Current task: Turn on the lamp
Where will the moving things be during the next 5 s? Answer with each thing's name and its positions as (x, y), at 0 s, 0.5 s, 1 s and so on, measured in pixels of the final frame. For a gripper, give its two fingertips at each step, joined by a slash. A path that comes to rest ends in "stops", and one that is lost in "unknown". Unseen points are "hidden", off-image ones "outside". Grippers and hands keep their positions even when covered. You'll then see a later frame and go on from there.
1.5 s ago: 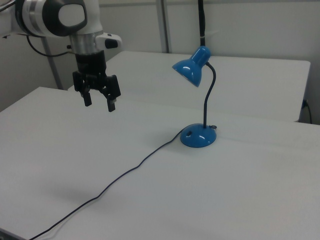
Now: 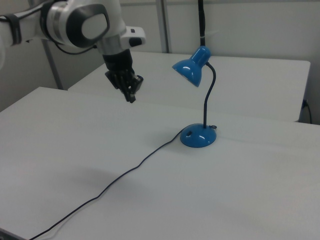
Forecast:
gripper: (133, 101)/(130, 100) (157, 104)/(156, 104) (173, 120)/(173, 120) (178, 126)/(178, 126) (182, 130)/(182, 130) (187, 130)/(186, 130) (190, 131)/(190, 131) (190, 131)/(190, 131) (191, 131)/(191, 130) (194, 127)/(194, 127) (180, 121)/(180, 121)

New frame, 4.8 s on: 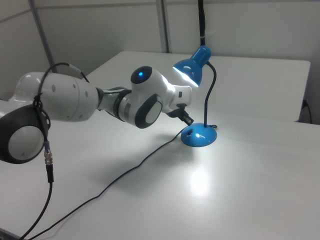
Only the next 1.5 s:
gripper: (190, 124)/(190, 124) (161, 120)/(160, 119) (125, 114)/(114, 108) (117, 112)/(96, 104)

